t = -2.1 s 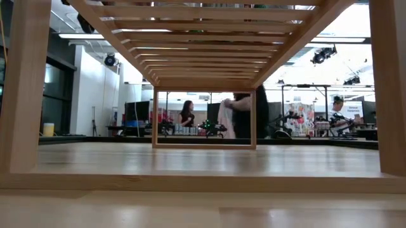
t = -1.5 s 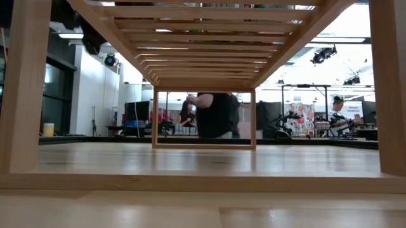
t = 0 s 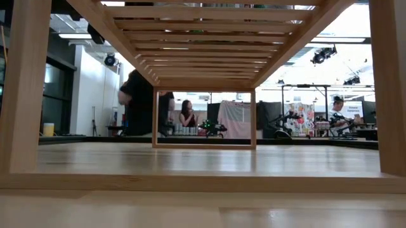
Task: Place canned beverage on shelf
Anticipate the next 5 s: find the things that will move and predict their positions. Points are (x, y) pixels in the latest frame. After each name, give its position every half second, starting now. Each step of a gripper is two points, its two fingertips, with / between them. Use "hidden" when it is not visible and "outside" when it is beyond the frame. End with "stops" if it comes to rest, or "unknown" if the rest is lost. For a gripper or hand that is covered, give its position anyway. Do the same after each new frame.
left gripper: (133, 31)/(124, 35) (122, 25)/(114, 29) (113, 25)/(105, 30) (117, 28)/(109, 32) (121, 32)/(113, 36) (125, 35)/(117, 40) (129, 35)/(120, 39) (133, 34)/(124, 38) (137, 34)/(129, 38) outside outside

